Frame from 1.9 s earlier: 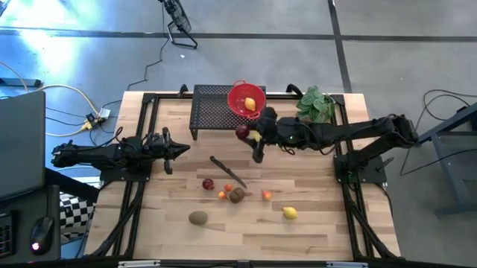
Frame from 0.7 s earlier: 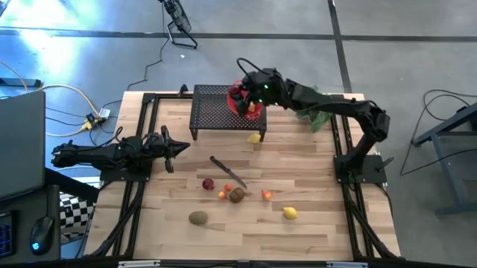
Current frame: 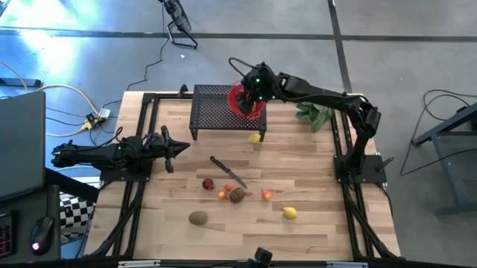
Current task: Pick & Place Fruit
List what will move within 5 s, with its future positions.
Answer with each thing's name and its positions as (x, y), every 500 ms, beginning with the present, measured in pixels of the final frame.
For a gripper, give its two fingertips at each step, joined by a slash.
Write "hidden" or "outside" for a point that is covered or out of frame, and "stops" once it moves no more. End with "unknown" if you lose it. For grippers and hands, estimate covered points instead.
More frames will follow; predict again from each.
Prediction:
robot's right gripper: (238, 99)/(243, 92) (238, 103)/(243, 96) (238, 104)/(243, 95) (237, 103)/(242, 94) (238, 98)/(241, 91) (238, 96)/(239, 94) (237, 96)/(238, 93) (234, 106)/(234, 105) (234, 116)/(234, 114) (254, 117)/(255, 115) (266, 137)/(267, 135)

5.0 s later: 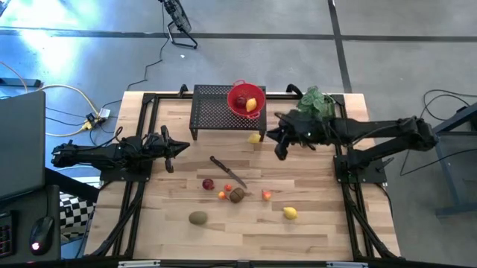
robot's right gripper: (266, 135)/(267, 133) (265, 156)/(266, 155) (264, 163)/(265, 163) (265, 167)/(265, 167) (269, 175)/(269, 175) (266, 188)/(266, 188) (265, 194)/(269, 188) stops

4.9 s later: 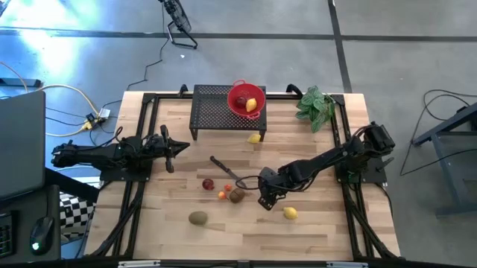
red strawberry: hidden hidden hidden hidden hidden hidden (256, 162) (250, 128) (248, 109) (241, 102) (244, 90)
robot's right gripper: (264, 198)/(270, 189) (263, 198)/(269, 190) (263, 201)/(269, 192) (264, 200)/(268, 194) (264, 200)/(267, 195) (260, 195)/(263, 191) (254, 165)/(257, 161) (246, 129)/(250, 125) (247, 112)/(251, 108) (236, 106)/(241, 102) (242, 93)/(246, 91)

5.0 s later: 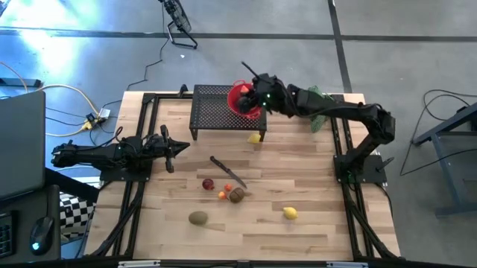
red strawberry: (244, 90) (244, 94) (247, 96) (245, 104) (244, 110) stops
robot's right gripper: (242, 93)/(246, 91) (241, 97)/(246, 95) (244, 99)/(249, 97) (244, 100)/(251, 98) (244, 97)/(251, 94) (248, 114)/(250, 112) (251, 139)/(251, 139) (249, 150)/(249, 150) (248, 155)/(248, 155) (254, 164)/(254, 164) (267, 180)/(267, 180)

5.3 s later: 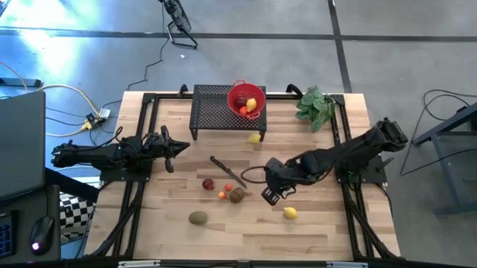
robot's right gripper: (270, 188)/(270, 188) (279, 201)/(279, 200) (287, 213)/(287, 213) (295, 211)/(295, 211) (294, 211)/(300, 207) (292, 212)/(301, 205) (292, 216)/(301, 208) (289, 220)/(298, 212) (285, 217)/(293, 208) stops

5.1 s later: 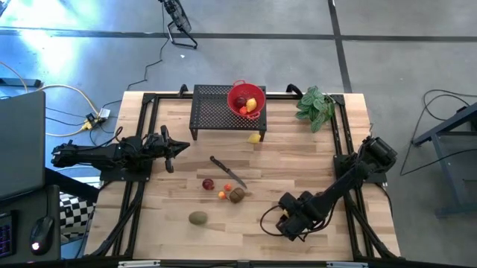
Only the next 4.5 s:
yellow lemon: (290, 213) (290, 213) (290, 213) (290, 213) (289, 211) (288, 211) (288, 211) (283, 208) (278, 205) (272, 203)
robot's right gripper: (284, 218)/(292, 210) (284, 217)/(292, 209) (284, 218)/(292, 210) (283, 217)/(292, 211) (281, 214)/(290, 208) (283, 215)/(292, 210) (283, 216)/(292, 210) (283, 216)/(292, 210) (282, 216)/(290, 210) (269, 209)/(276, 203)

